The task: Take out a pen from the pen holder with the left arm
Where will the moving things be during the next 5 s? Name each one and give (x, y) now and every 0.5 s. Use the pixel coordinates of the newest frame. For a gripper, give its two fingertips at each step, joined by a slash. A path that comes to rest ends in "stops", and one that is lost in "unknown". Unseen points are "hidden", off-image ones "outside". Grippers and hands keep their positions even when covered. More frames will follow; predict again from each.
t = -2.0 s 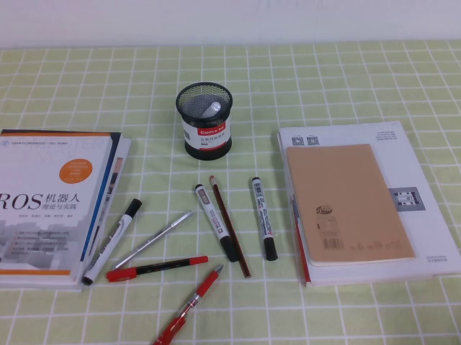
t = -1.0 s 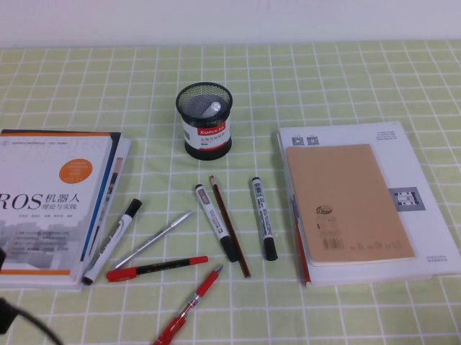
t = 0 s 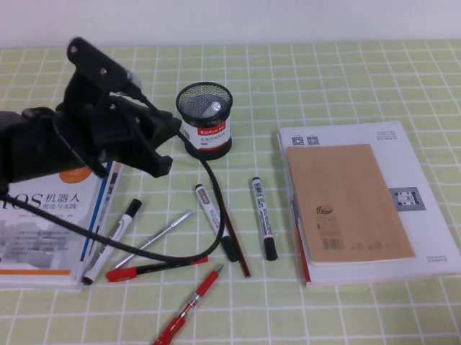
white pen: (205, 121) (205, 121) (205, 121) (205, 121) (205, 121) (205, 121) (205, 121) (205, 121) (205, 121) (204, 118) (201, 104)
robot's left gripper: (170, 120)/(174, 123) (183, 132)/(204, 157) (201, 128)/(216, 145) (191, 82)/(213, 101) (178, 119)/(200, 133) (193, 110)/(213, 121) (188, 97)/(222, 117) (199, 90)/(230, 108) (205, 95)/(227, 108) (209, 102)/(221, 110) (211, 103)/(218, 107)

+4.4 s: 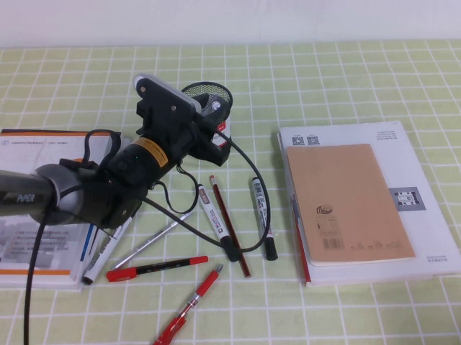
white pen: (205, 121) (202, 107) (199, 93) (180, 70) hidden (109, 227) (113, 230) (118, 235) (121, 241) stops
robot's left gripper: (208, 102)/(222, 110) (211, 103)/(218, 107) (211, 92)/(216, 96) (183, 34)/(189, 38) (83, 47)/(92, 49) (110, 170)/(117, 172) (131, 173)/(137, 175) (139, 190)/(144, 192) (142, 198)/(148, 200) (131, 181)/(147, 186) (84, 106)/(84, 106)

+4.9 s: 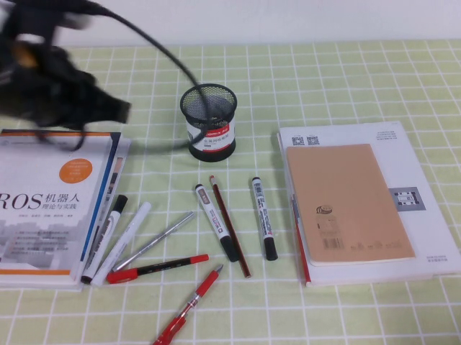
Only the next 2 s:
robot's left gripper: (100, 107)/(100, 107) (14, 157)/(14, 157) outside outside outside

